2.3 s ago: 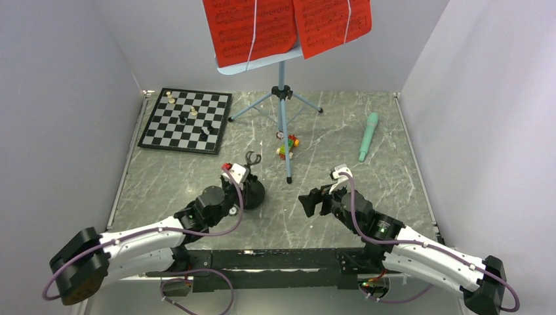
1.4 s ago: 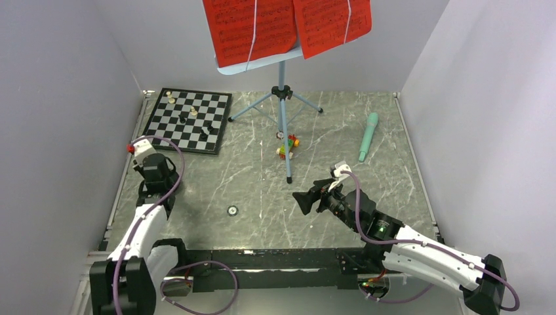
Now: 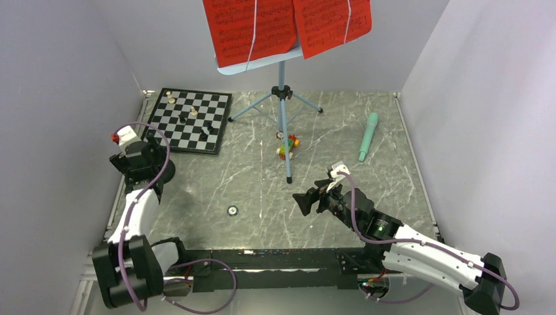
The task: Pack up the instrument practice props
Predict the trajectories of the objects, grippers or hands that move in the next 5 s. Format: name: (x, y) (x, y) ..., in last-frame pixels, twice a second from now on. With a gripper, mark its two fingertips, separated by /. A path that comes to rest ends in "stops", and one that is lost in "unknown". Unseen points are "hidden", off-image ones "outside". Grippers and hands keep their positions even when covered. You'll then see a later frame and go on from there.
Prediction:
light blue tripod music stand: (282, 68) (282, 68) (282, 68) (282, 68) (282, 68) (283, 69) (285, 75) (283, 82) (280, 85) stops
red sheet music page: (333, 14) (333, 14) (333, 14) (333, 14) (333, 14) (333, 15) (338, 22) (337, 29) (334, 34) stops
red sheet music page: (250, 22) (250, 22) (250, 22) (250, 22) (250, 22) (250, 23) (250, 27) (244, 31) (238, 33) stops
robot's left gripper: (131, 165)/(154, 150) (132, 151)/(156, 136) (221, 131)/(247, 134) (228, 151)/(250, 154) (227, 164)/(247, 167) (229, 169)/(249, 172) (230, 171)/(250, 173) (231, 172)/(250, 174) (231, 172)/(250, 173) (228, 171)/(248, 172) (244, 155)/(264, 160)
robot's right gripper: (294, 193)/(315, 181) (293, 195)/(313, 182) (293, 187)/(315, 178) (295, 167)/(315, 166) (283, 154)/(298, 153) (284, 157)/(286, 157) (283, 167)/(284, 167) (275, 175)/(277, 175) (269, 179)/(270, 179) (263, 184)/(280, 181) (291, 165)/(313, 164)

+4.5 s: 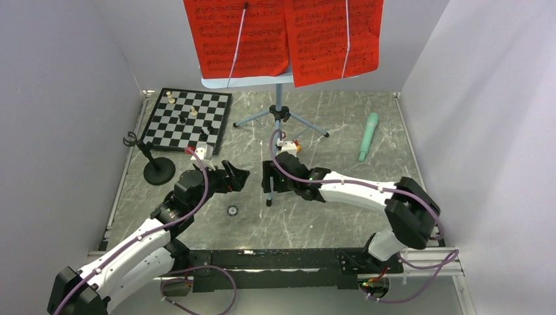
light blue tripod music stand: (280, 85) (279, 85) (277, 84) (275, 83) (271, 82) (262, 82) stops
red sheet music page: (334, 34) (334, 34) (331, 34) (328, 34) (322, 35) (310, 37) stops
red sheet music page: (238, 33) (237, 33) (235, 32) (232, 31) (226, 30) (216, 29) stops
robot's left gripper: (228, 171)/(248, 171) (246, 155)/(267, 160) (265, 163)/(283, 173) (264, 168)/(273, 172) (254, 168)/(262, 170) (239, 168)/(252, 171) (228, 160)/(250, 163) (229, 143)/(253, 151) (237, 141)/(257, 156) (239, 112)/(256, 136) (261, 91)/(278, 116)
robot's right gripper: (263, 183)/(282, 181) (294, 166)/(316, 165) (307, 171)/(329, 171) (311, 170)/(333, 170) (313, 169)/(335, 169) (323, 157)/(347, 158) (335, 127)/(363, 131) (366, 76)/(396, 83) (379, 40)/(396, 46) (358, 57)/(367, 53) (345, 65)/(355, 59)

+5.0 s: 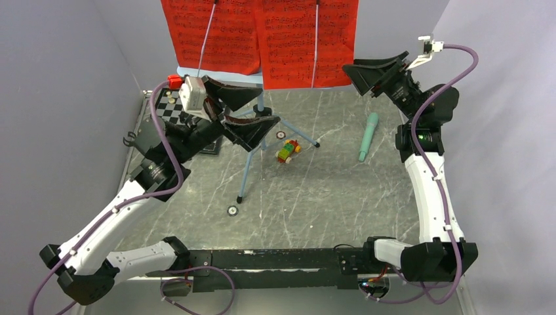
red sheet music page: (308, 37) (308, 37) (308, 37) (308, 38) (308, 39) (308, 39) (310, 40) (317, 40) (336, 43) (371, 59) (342, 90)
red sheet music page: (214, 29) (214, 29) (214, 29) (214, 29) (214, 29) (214, 29) (214, 29) (214, 29) (211, 28) (202, 29) (207, 30)
robot's left gripper: (262, 89)/(279, 115) (281, 56)/(299, 81) (294, 42)/(313, 67) (305, 42)/(324, 63) (312, 44)/(323, 55) (318, 44)/(326, 52) (323, 47)/(324, 48) (322, 50)/(322, 50) (318, 52)/(319, 52) (306, 55)/(306, 55) (304, 50)/(314, 59)
robot's right gripper: (344, 64)/(354, 60) (338, 67)/(342, 65) (341, 67)/(341, 67) (341, 70)/(341, 70) (339, 71)/(339, 71) (336, 72)/(336, 72) (335, 73)/(336, 73) (338, 75)/(339, 75) (365, 77)/(365, 77) (403, 103)/(403, 103) (390, 122)/(390, 122)

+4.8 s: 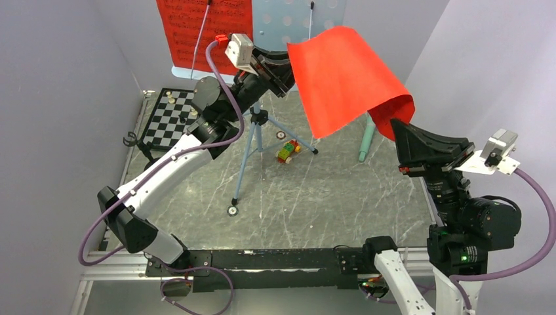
red sheet music page: (347, 80) (329, 113) (306, 145) (323, 143) (337, 118) (342, 109) (341, 116) (336, 122) stops
robot's left gripper: (305, 52)/(309, 56) (286, 69)/(306, 87) (243, 110)/(263, 125) (230, 143)/(252, 149) (224, 156)/(246, 159) (225, 158)/(247, 160) (235, 164)/(256, 166) (235, 164)/(256, 166) (235, 164)/(256, 166) (232, 165)/(253, 167) (212, 141)/(236, 147)
robot's right gripper: (394, 115)/(394, 115) (377, 151)/(377, 151) (355, 170)/(355, 169) (355, 156)/(355, 156) (359, 120)/(359, 120) (366, 88)/(366, 88) (352, 130)/(352, 130) (348, 135)/(349, 136) (348, 133)/(357, 143) (355, 106)/(368, 119) (321, 135)/(338, 137)

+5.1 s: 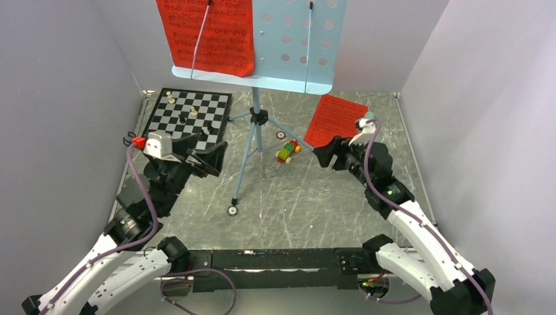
robot's left gripper: (200, 133)/(226, 140) (161, 75)/(196, 80) (170, 44)/(206, 56) (170, 47)/(206, 59) (168, 48)/(206, 60) (169, 50)/(206, 62) (166, 50)/(203, 63) (172, 45)/(210, 58) (175, 27)/(211, 40) (190, 28)/(212, 37) (203, 34)/(204, 34)
robot's right gripper: (315, 148)/(331, 148) (273, 173)/(290, 160) (243, 136)/(269, 122) (250, 65)/(281, 64) (233, 66)/(263, 66) (233, 64)/(259, 65) (241, 63)/(250, 64) (246, 64)/(246, 64) stops

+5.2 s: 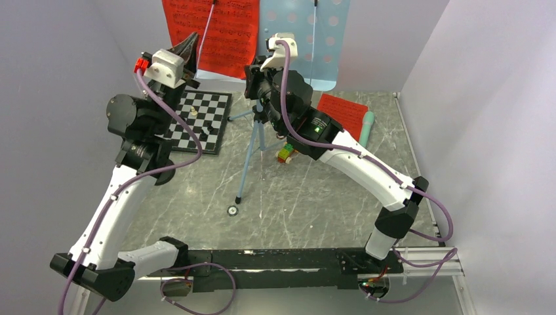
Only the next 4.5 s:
red sheet music page: (212, 30) (214, 31) (214, 31) (214, 31) (216, 31) (223, 34) (243, 52) (266, 77) (295, 114) (324, 152)
robot's left gripper: (197, 33)/(197, 33) (188, 30)/(213, 43) (199, 35)/(213, 43) (207, 39)/(207, 39) (203, 47)/(203, 47) (202, 47)/(202, 47) (203, 47)/(203, 47) (191, 41)/(216, 52) (150, 62)/(192, 71) (140, 90)/(178, 90)
robot's right gripper: (247, 66)/(247, 66) (248, 67)/(248, 67) (248, 67)/(248, 67) (248, 68)/(248, 68) (249, 68)/(249, 68) (268, 60)/(268, 60) (318, 63)/(318, 62) (320, 120)/(321, 120) (303, 170)/(303, 170) (358, 137)/(358, 137)

